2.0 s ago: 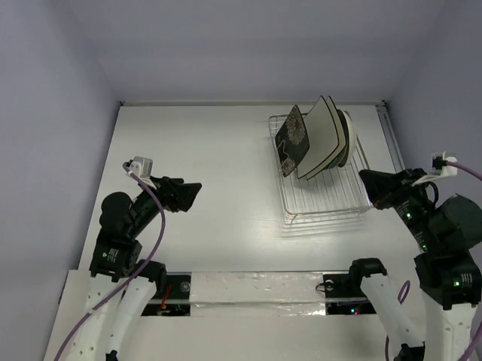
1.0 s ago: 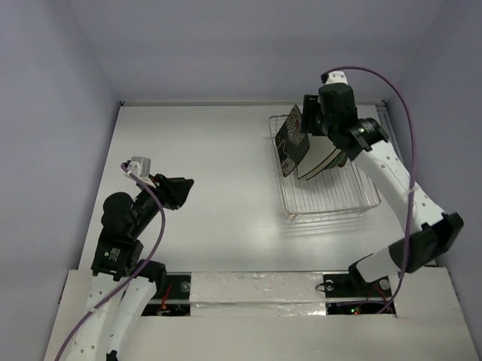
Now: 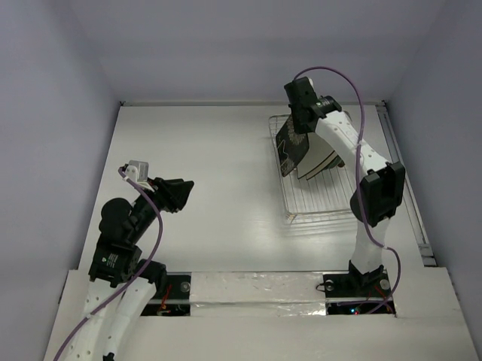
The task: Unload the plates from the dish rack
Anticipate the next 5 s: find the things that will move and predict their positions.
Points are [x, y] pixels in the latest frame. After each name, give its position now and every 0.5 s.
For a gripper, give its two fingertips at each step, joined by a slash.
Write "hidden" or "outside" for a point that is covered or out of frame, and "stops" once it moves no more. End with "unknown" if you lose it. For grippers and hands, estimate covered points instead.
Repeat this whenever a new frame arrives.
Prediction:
black floral square plate: [292, 141] [299, 132] [291, 115] [211, 138] [191, 150] [183, 154] stops
white square plate: [315, 138] [315, 138] [315, 138] [315, 138] [315, 138] [315, 138] [315, 138] [315, 138] [315, 138] [313, 137] [314, 125]
left gripper: [194, 182]/[182, 180] [193, 182]/[180, 180] [195, 181]/[176, 179] [192, 180]/[172, 179] [192, 180]/[172, 179] [190, 181]/[174, 179] [187, 181]/[177, 180] stops
right gripper: [296, 132]/[300, 132] [304, 124]/[308, 124] [303, 115]/[308, 116] [230, 133]/[233, 136] [208, 142]/[211, 145] [219, 131]/[224, 137] [259, 105]/[266, 117] [321, 117]/[331, 122] [327, 127]/[338, 130] [321, 131]/[331, 133] [325, 122]/[331, 125]

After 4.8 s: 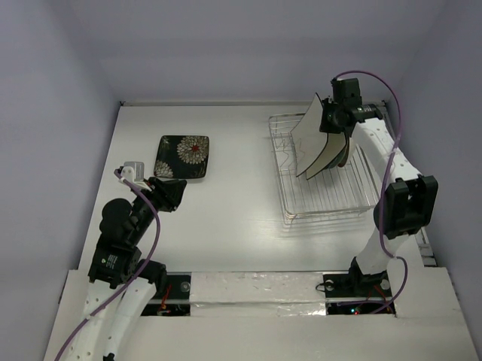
white square plate: [310, 135] [319, 111] [252, 125] [200, 144] [192, 151] stops
right gripper: [320, 131]/[327, 132] [332, 110]/[338, 115] [268, 123]/[272, 127] [215, 142]/[220, 145] [203, 148]/[217, 157] [203, 151]/[223, 160] [272, 136]/[286, 144] [339, 126]/[347, 131] [337, 132]/[344, 136] [333, 133]/[338, 137] [336, 133]/[340, 136]

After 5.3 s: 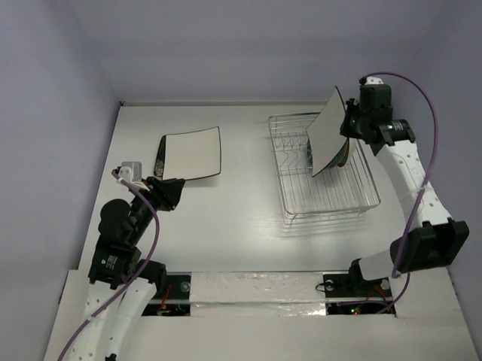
white square plate: [327, 132] [288, 131] [211, 160] [208, 151] [197, 154] [194, 156] stops
right gripper: [340, 132]/[344, 135] [311, 117]/[316, 121] [231, 146]/[235, 149] [230, 144]/[233, 149] [211, 148]/[222, 157] [228, 152]/[239, 160] [277, 152]/[284, 156] [330, 144]/[339, 151] [331, 146]/[340, 151] [332, 144]/[340, 149] [337, 142]/[342, 145]

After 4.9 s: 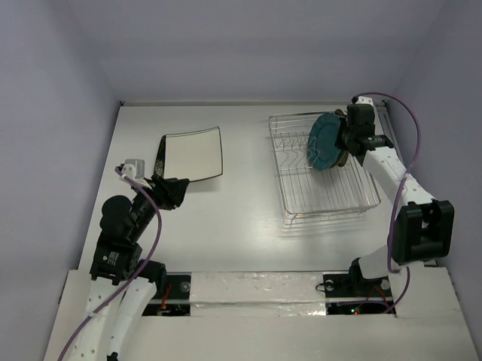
teal scalloped plate: [325, 141] [317, 136] [256, 147] [206, 214] [197, 218] stops
right gripper: [335, 144]/[340, 147] [329, 137]/[333, 140] [278, 141]/[282, 145] [223, 197]/[229, 200] [213, 204]/[226, 208] [217, 193]/[236, 197] [303, 159]/[310, 162] [322, 156]/[331, 160] [328, 157]/[336, 162] [330, 160]/[337, 164] [328, 157]/[334, 161]

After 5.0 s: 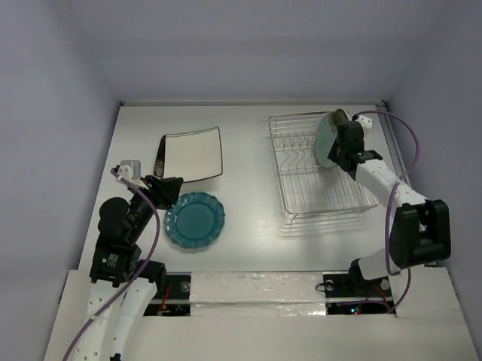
pale green flower plate: [331, 140] [334, 139] [338, 129] [254, 149] [205, 202] [193, 215] [193, 218] stops
right gripper: [328, 157]/[334, 161] [332, 157]/[336, 160] [340, 154]/[343, 157] [273, 166]/[277, 169] [225, 213]/[231, 214] [211, 224]/[219, 226] [211, 225]/[226, 227] [240, 206]/[254, 209] [310, 151]/[320, 157] [328, 136]/[337, 141] [326, 134]/[334, 138]

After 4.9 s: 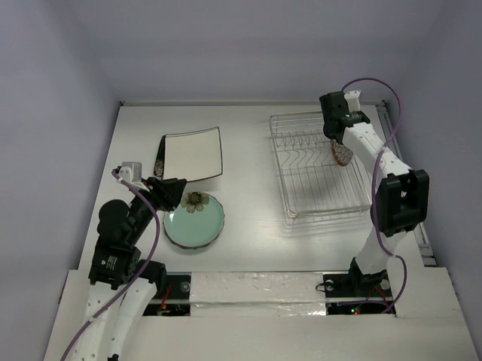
brown-rimmed petal pattern plate: [343, 137] [340, 134] [343, 129] [339, 141] [346, 132] [340, 136] [333, 138] [313, 137] [273, 151] [225, 190] [192, 215]
wire dish rack: [325, 165] [317, 167] [319, 160] [319, 173] [325, 163] [324, 165] [323, 169] [314, 169] [308, 169] stops
left gripper: [187, 180]/[177, 179] [186, 180]/[176, 179] [187, 179]/[177, 178] [187, 180]/[177, 179] [193, 181]/[176, 178] [197, 182]/[177, 178] [198, 182]/[179, 178] [198, 182]/[178, 178] [196, 182]/[174, 178] [189, 181]/[164, 178] [185, 180]/[157, 178]
right gripper: [326, 135]/[334, 139] [324, 130]/[331, 135] [334, 133]/[340, 136] [321, 134]/[330, 139] [323, 131]/[332, 135] [304, 140]/[313, 140] [290, 146]/[300, 145] [305, 151]/[312, 152] [299, 160]/[304, 164] [251, 192]/[256, 195] [215, 214]/[225, 216]

